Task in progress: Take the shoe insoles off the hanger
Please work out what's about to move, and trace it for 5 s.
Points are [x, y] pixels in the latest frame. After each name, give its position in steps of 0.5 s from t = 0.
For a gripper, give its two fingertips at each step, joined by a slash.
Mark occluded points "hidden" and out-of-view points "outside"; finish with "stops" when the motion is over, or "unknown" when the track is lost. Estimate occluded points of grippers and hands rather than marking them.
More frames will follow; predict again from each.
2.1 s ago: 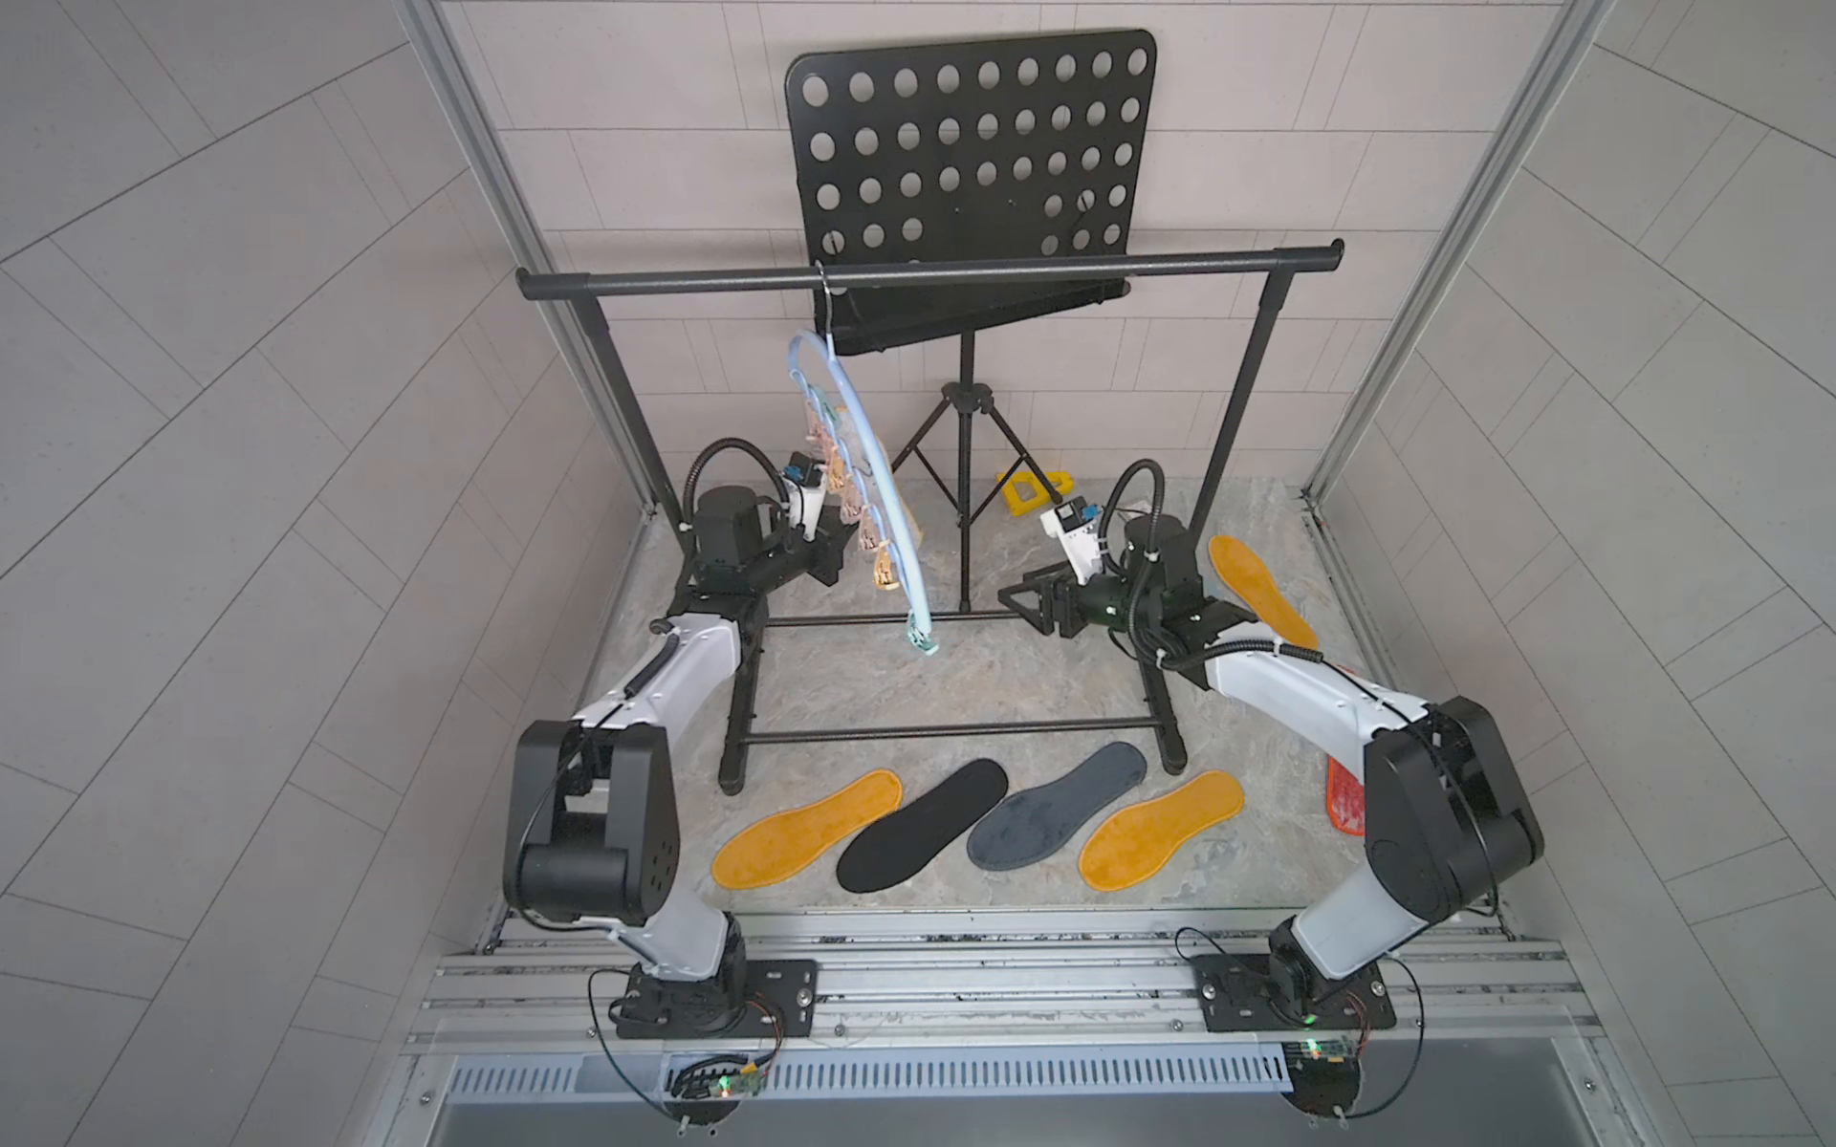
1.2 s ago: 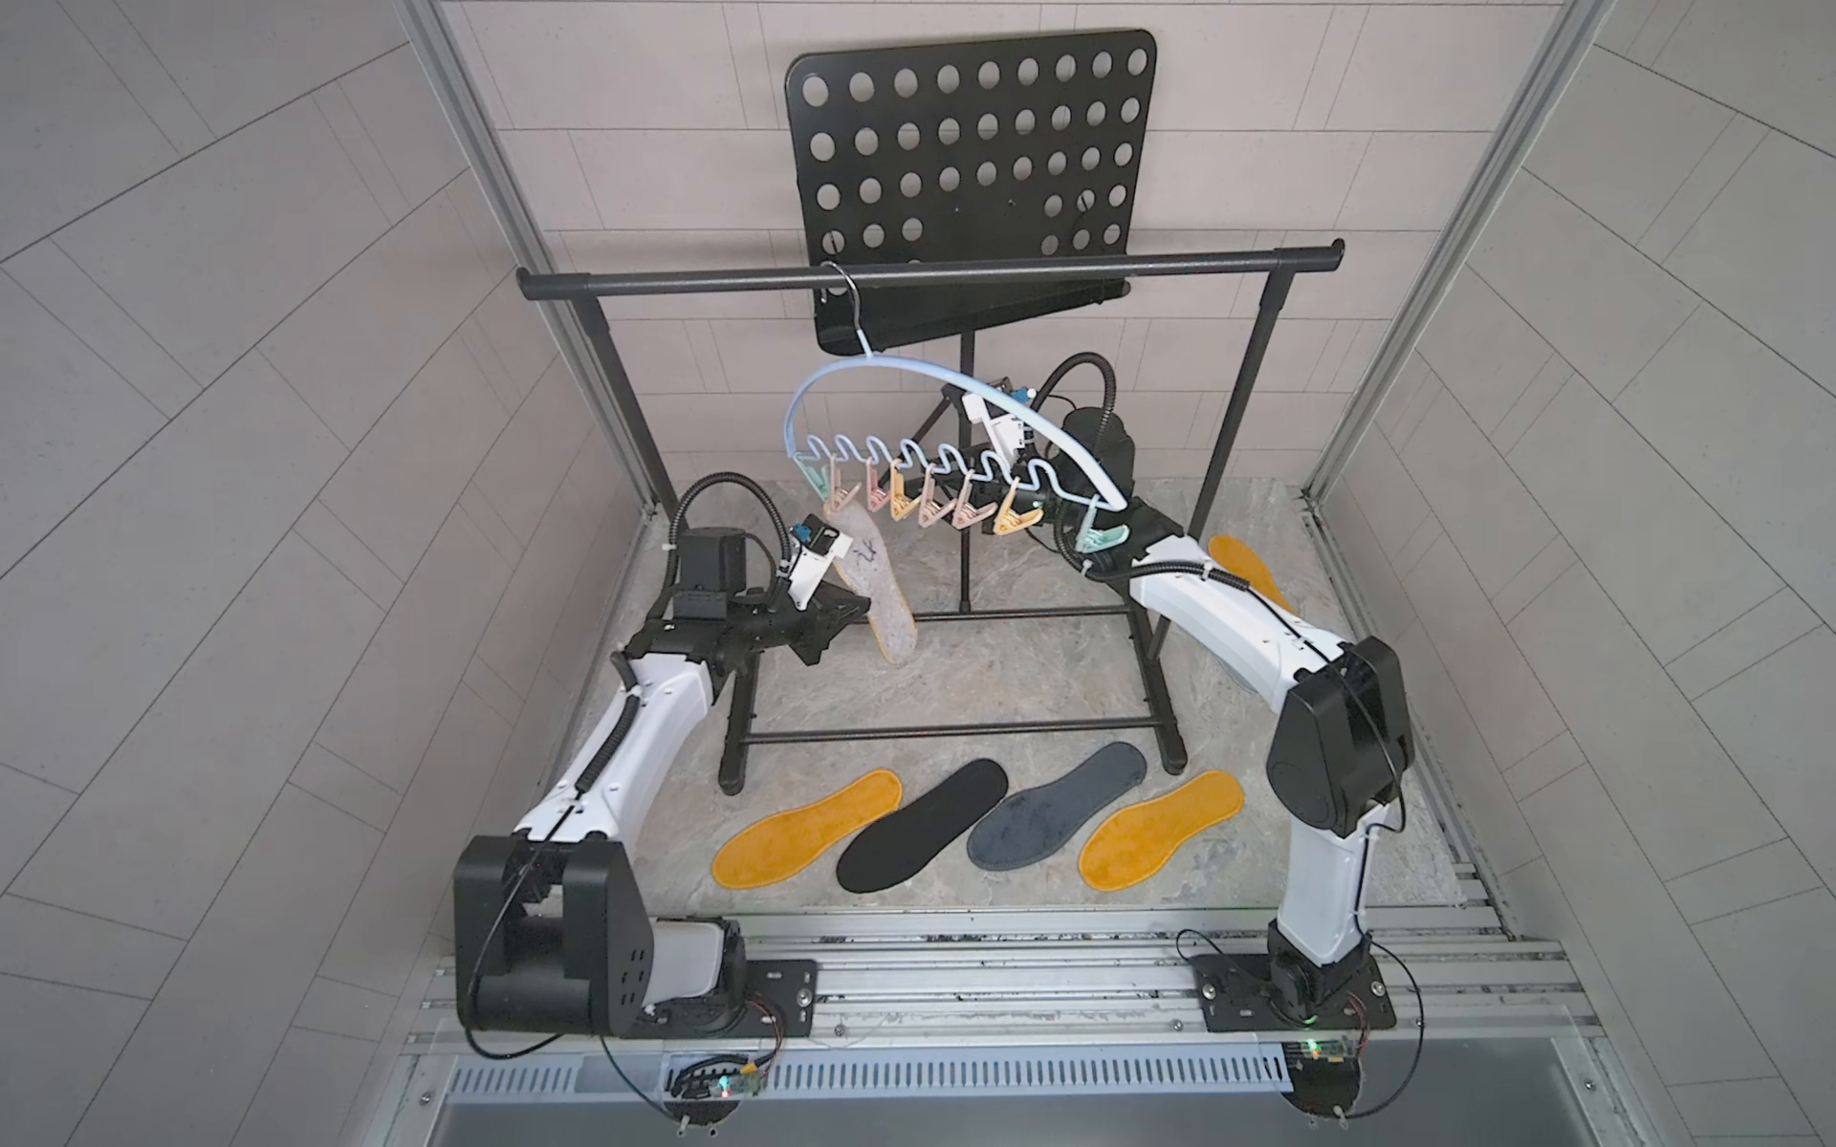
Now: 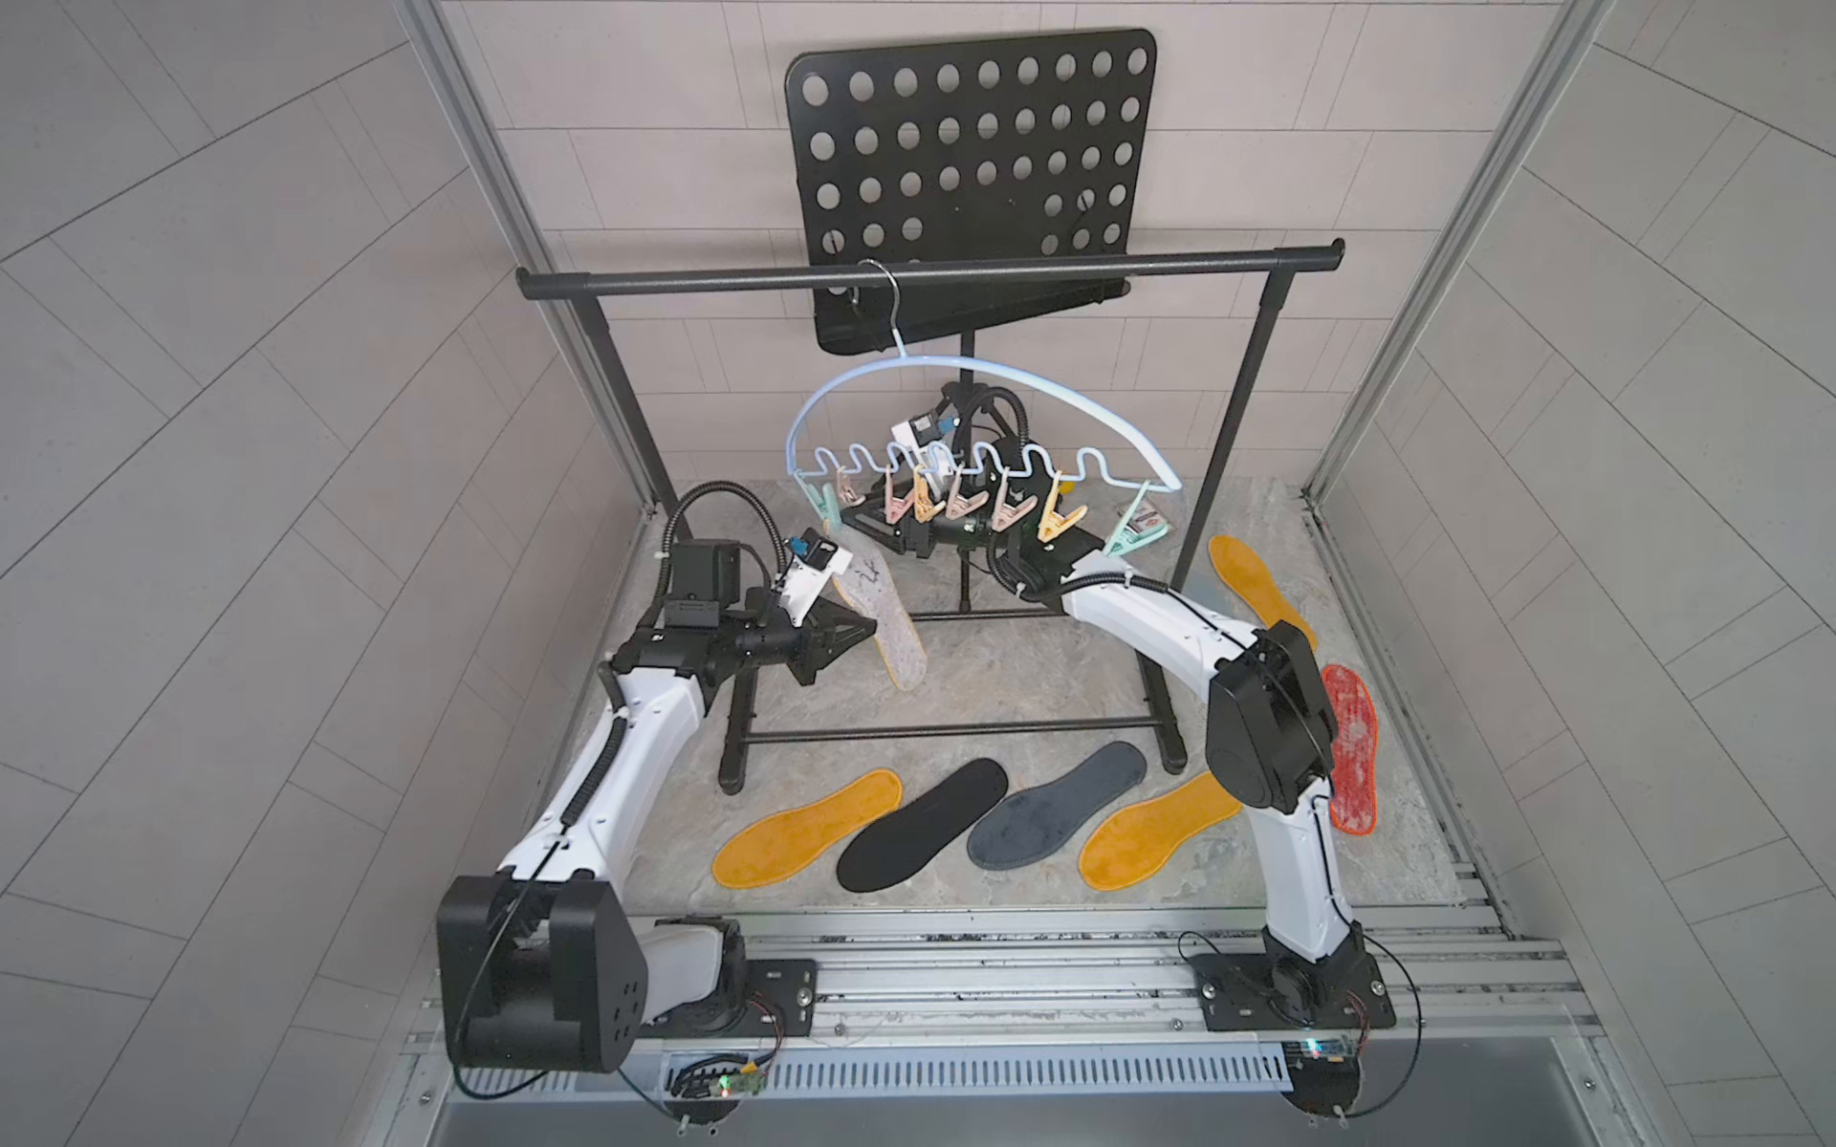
white and yellow insole: [881, 605] [884, 614] [892, 622] [894, 624] [894, 624] [890, 618] [883, 607] [879, 599] [875, 598] [875, 629] [870, 650]
left gripper: [878, 628]/[875, 619] [881, 639]/[878, 631] [886, 648]/[883, 639] [888, 650]/[885, 641] [889, 650]/[886, 641] [888, 646]/[885, 638] [883, 642]/[880, 633] [875, 636]/[872, 627] [871, 632]/[868, 624] [872, 655]/[869, 647] [867, 673]/[864, 664]
right gripper: [843, 508]/[846, 522] [832, 508]/[835, 522] [829, 494]/[830, 511] [831, 495]/[831, 512] [829, 498]/[829, 514] [822, 501]/[822, 515] [821, 498]/[821, 510] [827, 492]/[827, 504] [829, 487]/[829, 499] [834, 472]/[834, 484] [850, 467]/[849, 479]

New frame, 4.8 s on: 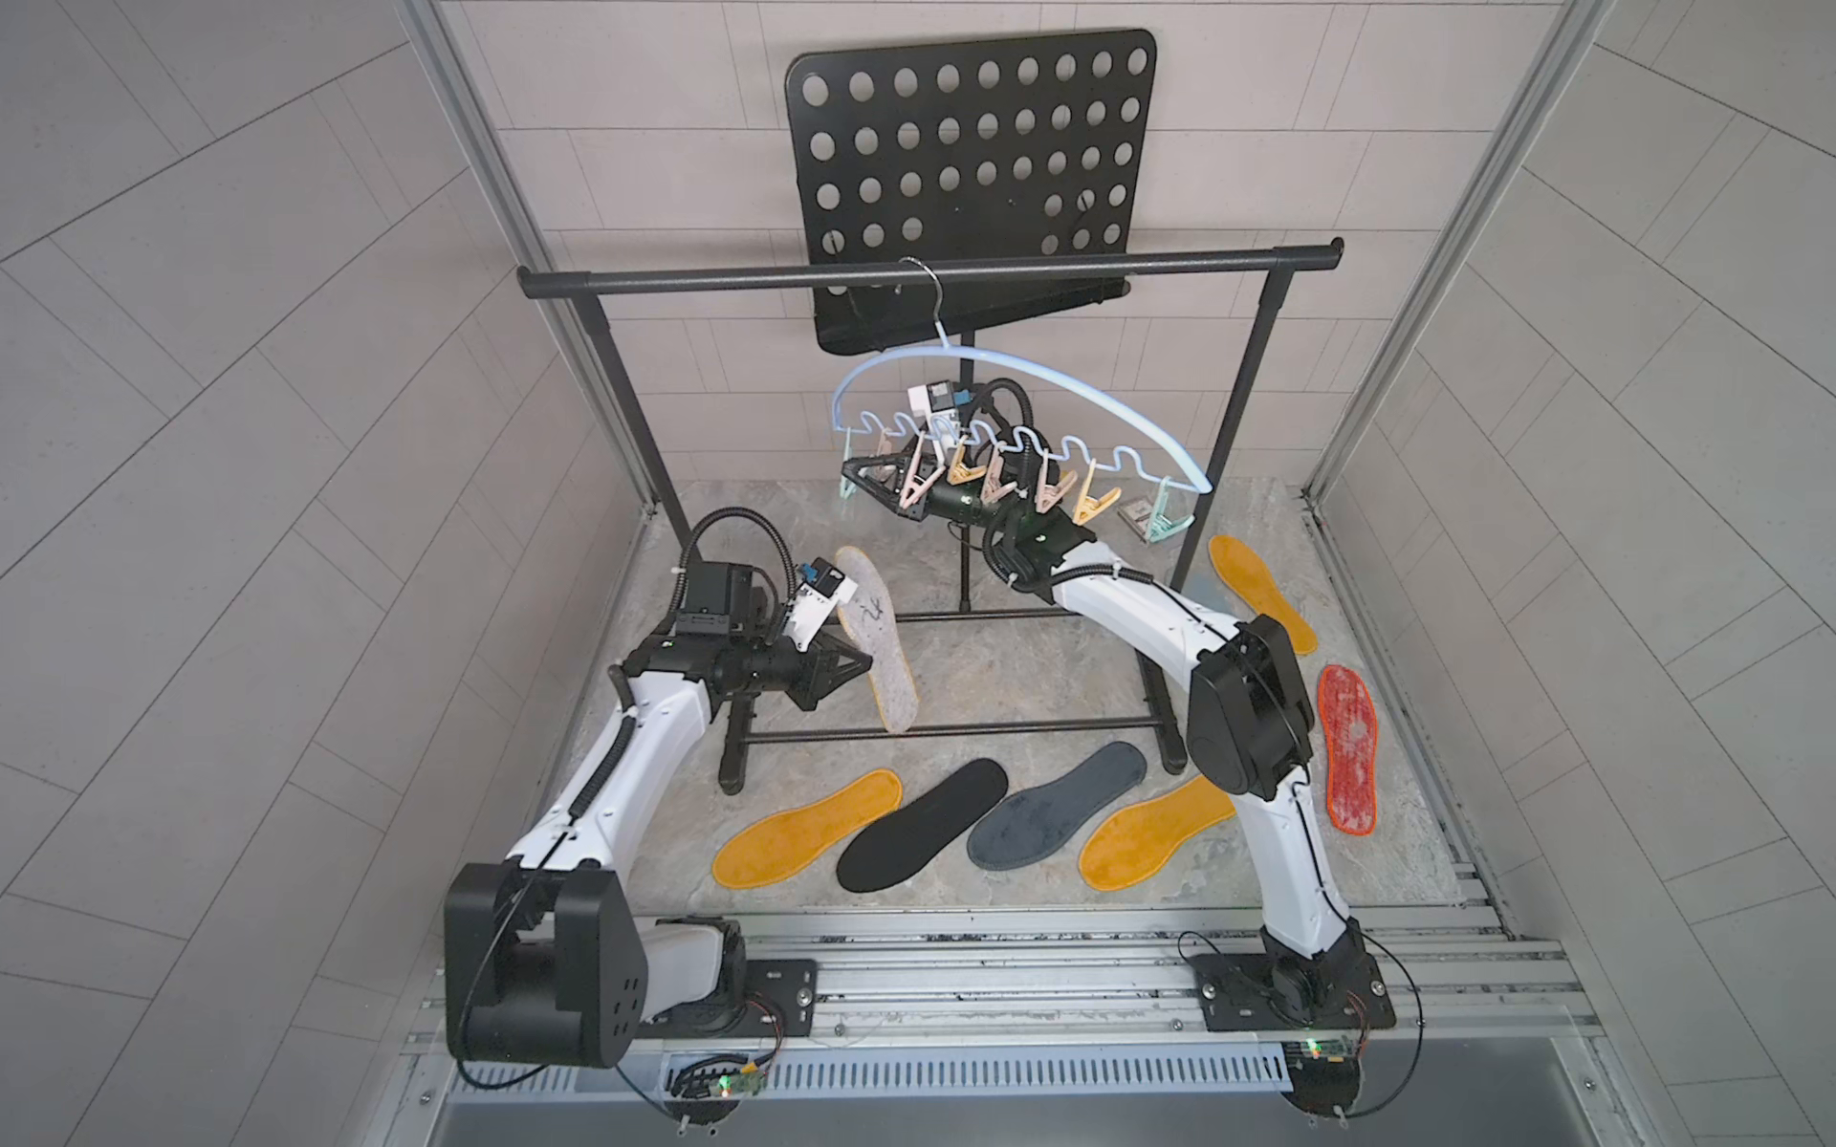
white and yellow insole: [875, 639] [861, 665] hidden hidden hidden hidden hidden [665, 721] stops
light blue clip hanger: [1015, 430] [961, 471] [923, 487] [899, 480] [886, 474] [887, 468] [884, 465] [879, 464] [861, 460] [842, 456] [841, 447]
left gripper: [872, 665]/[869, 657] [860, 685]/[856, 676] [825, 703]/[817, 694] [770, 697]/[759, 689] [725, 638]/[713, 633] [702, 661]/[689, 656] [709, 683]/[690, 677] [718, 699]/[693, 686] [728, 704]/[705, 684] stops
right gripper: [841, 462]/[841, 473] [864, 475]/[862, 489] [900, 499]/[900, 517] [938, 525]/[941, 547] [939, 524]/[941, 544] [942, 522]/[942, 542] [945, 521]/[945, 541] [944, 517]/[944, 537] [936, 510]/[936, 530] [930, 499]/[930, 519] [928, 478]/[928, 498]

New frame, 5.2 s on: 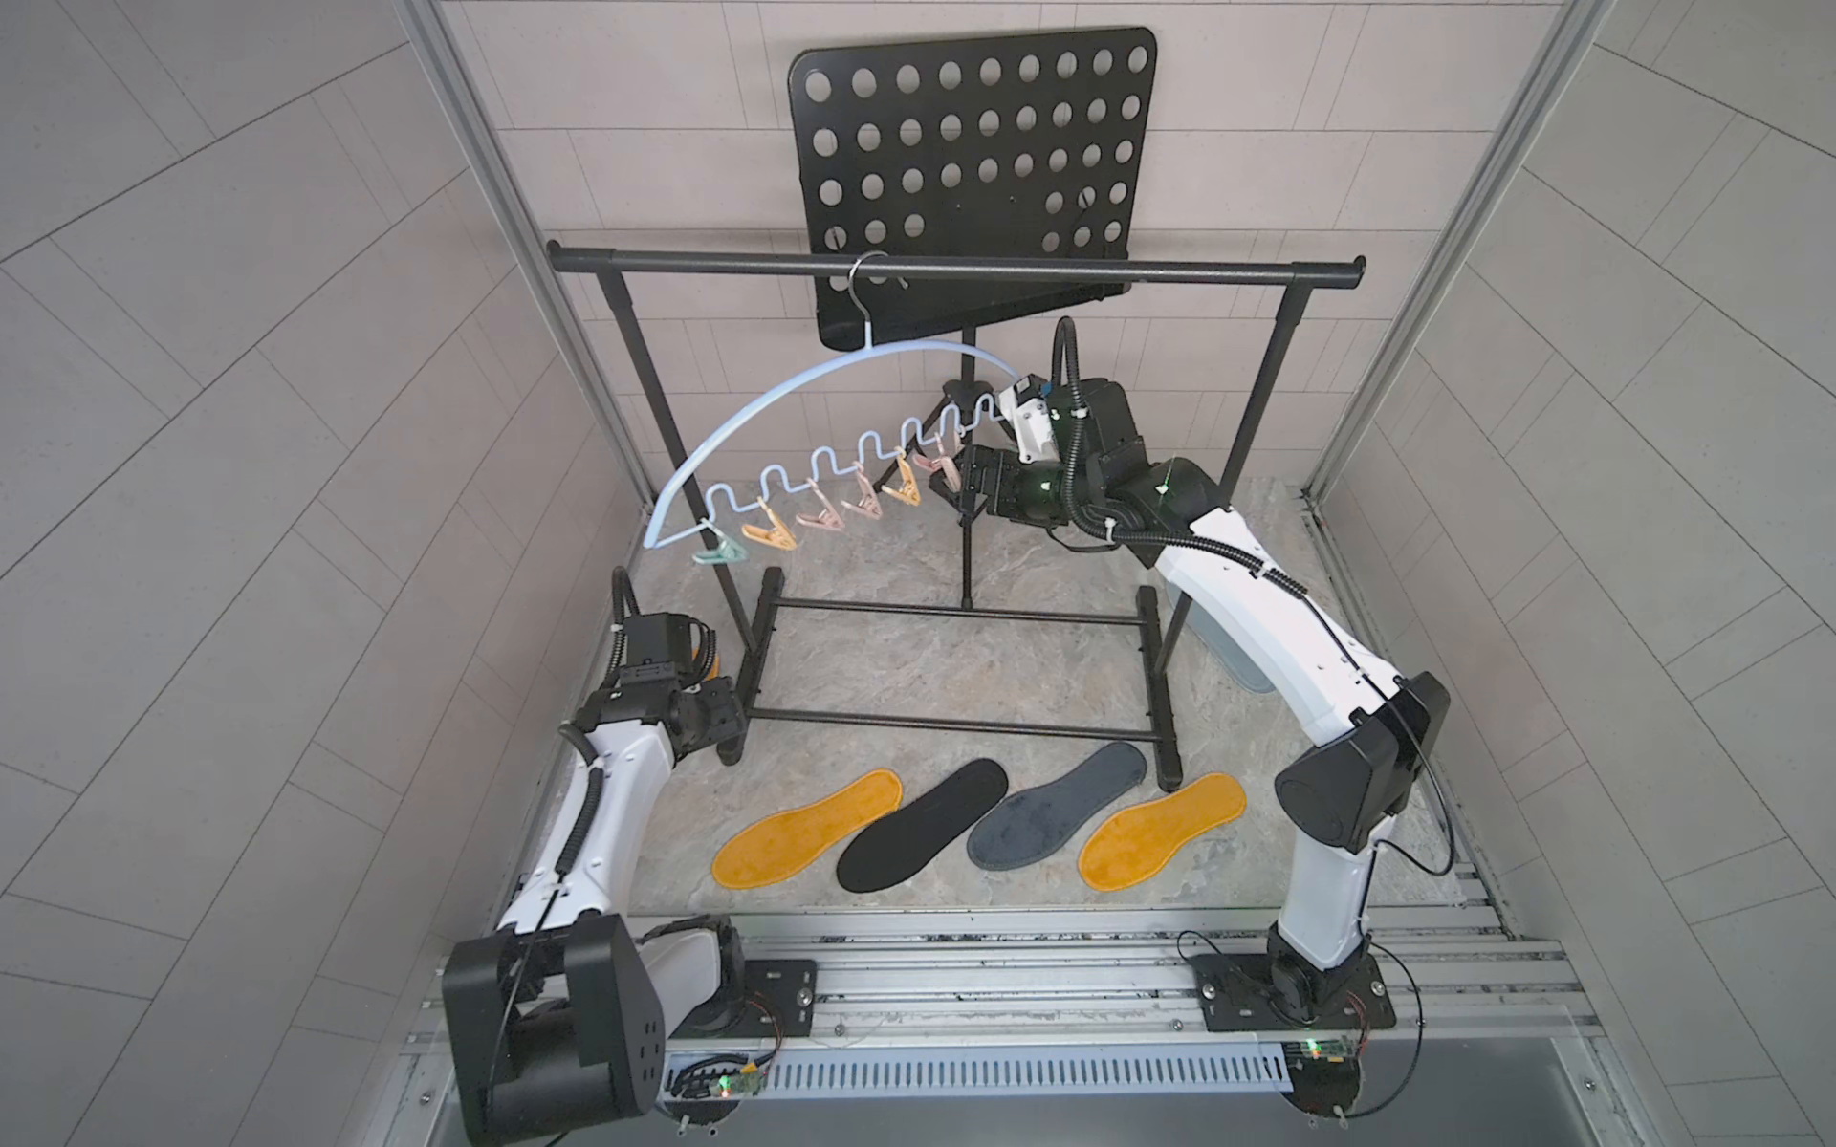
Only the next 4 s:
light blue clip hanger: [841, 439] [863, 442] stops
left gripper: [737, 711]/[714, 691] [737, 714]/[714, 694] [737, 714]/[714, 694] [737, 714]/[714, 694] [737, 714]/[714, 694] [739, 709]/[716, 689] [749, 694]/[726, 678] [765, 678]/[742, 668] [785, 667]/[762, 661]
right gripper: [929, 467]/[929, 487] [958, 450]/[958, 473] [961, 435]/[961, 456] [963, 419]/[963, 440] [952, 403]/[952, 419] [1021, 535]/[1025, 551] [1145, 675]/[1146, 695] [1212, 708]/[1208, 730] [1201, 670]/[1196, 693]

